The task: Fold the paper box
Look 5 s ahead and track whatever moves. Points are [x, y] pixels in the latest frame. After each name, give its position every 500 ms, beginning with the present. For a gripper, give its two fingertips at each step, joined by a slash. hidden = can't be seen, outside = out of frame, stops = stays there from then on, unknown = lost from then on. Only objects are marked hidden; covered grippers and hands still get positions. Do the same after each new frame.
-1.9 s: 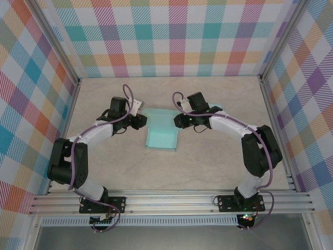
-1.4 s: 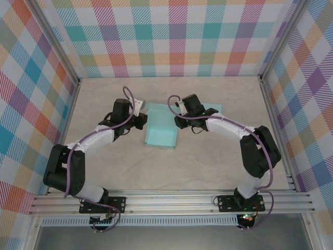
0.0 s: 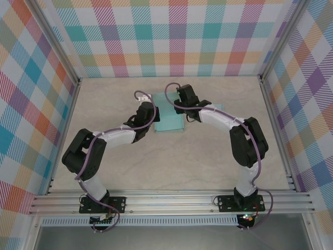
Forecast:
light blue paper box: [168, 113] [168, 110] [168, 109] [171, 108] [171, 108] [170, 113] [170, 116] [170, 116] [170, 117] [170, 117] [171, 122]
robot's left gripper: [153, 107]/[153, 107] [154, 108]/[154, 108] [154, 104]/[154, 104] [158, 102]/[158, 102] [159, 105]/[159, 105] [157, 113]/[158, 112] [150, 124]/[162, 122] [134, 106]/[148, 102] [157, 89]/[165, 87] [165, 98]/[173, 97] [169, 112]/[175, 112]
robot's right gripper: [177, 105]/[181, 104] [176, 104]/[181, 104] [177, 103]/[182, 103] [180, 100]/[184, 101] [181, 104]/[184, 105] [181, 111]/[184, 111] [181, 115]/[184, 115] [181, 115]/[185, 115] [182, 116]/[189, 115] [193, 118]/[206, 120] [200, 116]/[219, 120]

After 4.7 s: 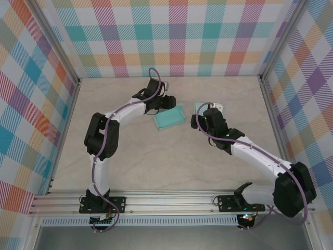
light blue paper box: [170, 118] [172, 125] [174, 132] [174, 133] [174, 133] [172, 133] [171, 132] [169, 131] [168, 130] [169, 128] [175, 126]
robot's left gripper: [167, 103]/[174, 103] [170, 114]/[177, 115] [173, 123]/[179, 124] [153, 117]/[166, 118] [152, 128]/[162, 128] [152, 128]/[158, 128] [153, 128]/[156, 127] [153, 126]/[153, 125] [152, 126]/[154, 125] [141, 127]/[156, 124] [155, 134]/[168, 149]
robot's right gripper: [196, 118]/[214, 120] [202, 113]/[221, 117] [197, 123]/[216, 125] [192, 129]/[210, 131] [189, 129]/[204, 135] [183, 130]/[196, 136] [178, 127]/[189, 134] [177, 127]/[186, 133] [175, 125]/[179, 129] [177, 125]/[180, 129] [185, 124]/[187, 129]

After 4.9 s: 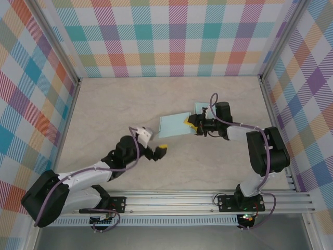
light blue paper box: [175, 125] [176, 128] [177, 131] [177, 134] [176, 141] [173, 146] stops
robot's left gripper: [152, 133]/[165, 144] [153, 130]/[164, 147] [161, 134]/[166, 149] [165, 135]/[167, 145] [164, 139]/[166, 147] [159, 147]/[160, 154] [162, 142]/[163, 153] [160, 131]/[163, 149] [145, 127]/[160, 137] [149, 135]/[160, 141] [150, 135]/[160, 141]
robot's right gripper: [184, 122]/[186, 127] [185, 129]/[187, 135] [186, 130]/[187, 136] [186, 130]/[188, 136] [187, 131]/[191, 140] [194, 128]/[199, 135] [197, 132]/[203, 136] [191, 133]/[199, 133] [189, 134]/[196, 132] [188, 136]/[195, 133] [184, 137]/[191, 135]

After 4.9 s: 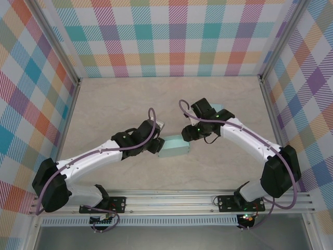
light blue paper box: [173, 146] [173, 146] [174, 146] [175, 142] [171, 136] [171, 134] stops
robot's left gripper: [150, 135]/[160, 141] [152, 137]/[159, 141] [155, 138]/[158, 140] [157, 139]/[158, 139] [157, 139]/[157, 139] [157, 137]/[157, 137] [157, 135]/[157, 135] [157, 135]/[157, 135] [158, 134]/[158, 134] [158, 132]/[158, 132] [157, 128]/[157, 128]
robot's right gripper: [185, 137]/[192, 134] [184, 139]/[190, 137] [185, 140]/[191, 138] [188, 140]/[192, 139] [189, 138]/[194, 137] [186, 129]/[193, 127] [186, 120]/[193, 116] [180, 116]/[186, 112] [179, 117]/[183, 114] [182, 117]/[183, 117] [185, 120]/[185, 120]

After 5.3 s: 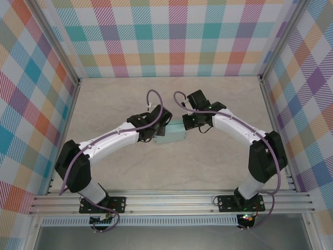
robot's left gripper: [156, 126]/[156, 126] [157, 126]/[157, 126] [157, 125]/[157, 125] [156, 125]/[157, 125] [156, 124]/[156, 124] [157, 124]/[157, 124] [158, 123]/[158, 123] [156, 125]/[156, 125] [153, 128]/[155, 128] [145, 130]/[160, 129] [144, 131]/[159, 125]
robot's right gripper: [185, 123]/[186, 123] [187, 126]/[187, 126] [185, 127]/[187, 126] [185, 126]/[185, 126] [183, 123]/[184, 123] [183, 121]/[184, 121] [186, 124]/[186, 124] [185, 127]/[185, 126] [184, 128]/[184, 128] stops

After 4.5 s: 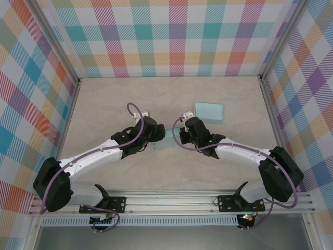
robot's left gripper: [144, 131]/[160, 128] [144, 132]/[158, 125] [151, 134]/[156, 131] [154, 132]/[157, 130] [157, 134]/[159, 132] [157, 133]/[159, 132] [158, 132]/[159, 132] [158, 132]/[159, 132] [156, 134]/[158, 133] [149, 137]/[157, 134] [153, 124]/[167, 131]
robot's right gripper: [182, 129]/[183, 128] [182, 129]/[182, 129] [183, 130]/[183, 130] [183, 134]/[190, 131] [181, 129]/[191, 128] [183, 133]/[192, 134] [188, 132]/[191, 133] [189, 132]/[190, 133] [187, 135]/[192, 136] [184, 132]/[197, 133] [193, 128]/[209, 129]

